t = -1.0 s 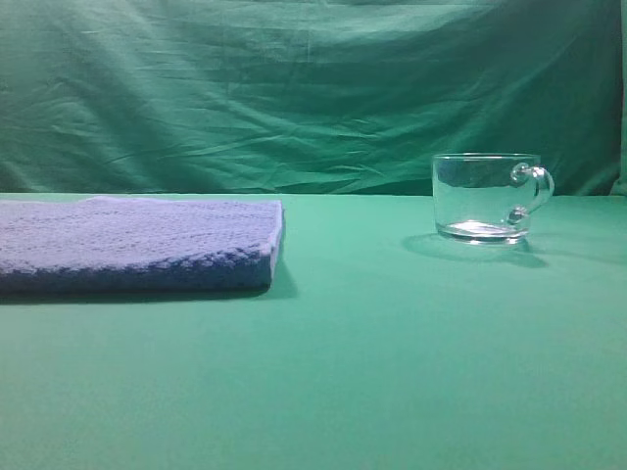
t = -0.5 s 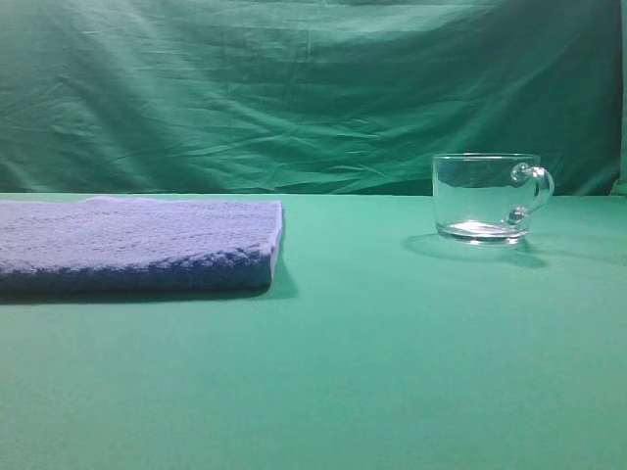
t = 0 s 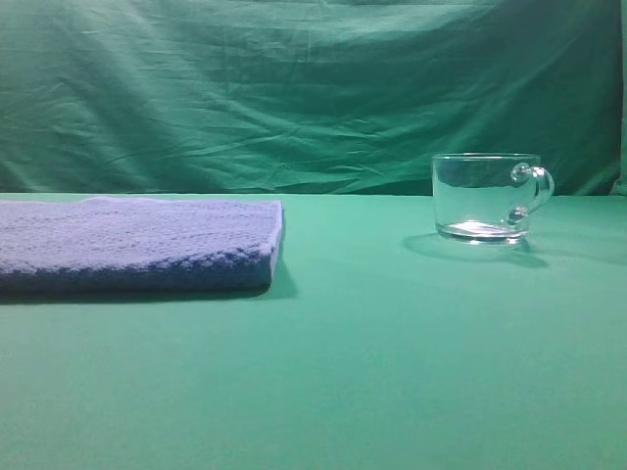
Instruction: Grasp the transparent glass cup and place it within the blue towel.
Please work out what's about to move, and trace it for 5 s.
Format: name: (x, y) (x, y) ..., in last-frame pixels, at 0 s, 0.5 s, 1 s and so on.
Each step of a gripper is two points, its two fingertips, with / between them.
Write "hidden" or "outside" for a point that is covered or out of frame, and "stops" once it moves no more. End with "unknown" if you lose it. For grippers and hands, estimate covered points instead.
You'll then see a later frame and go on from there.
transparent glass cup: (489, 197) (489, 197) (489, 197) (489, 197) (489, 197) (489, 197) (489, 197) (403, 190) (260, 180) (117, 169) (50, 173)
black robot gripper: outside outside outside outside outside (581, 118)/(621, 116) (528, 171)/(581, 167) (425, 189)/(476, 185) (288, 185)/(326, 181) (151, 181)/(177, 178) (99, 136)/(122, 137)

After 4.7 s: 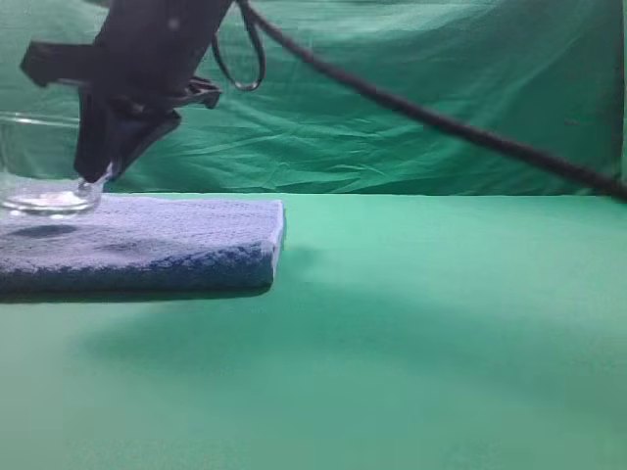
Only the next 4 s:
transparent glass cup: (54, 164) (47, 179) (43, 189) stops
black robot gripper: (90, 179)/(111, 176) (106, 103)/(131, 107) (118, 51)/(144, 60) outside outside outside outside outside outside

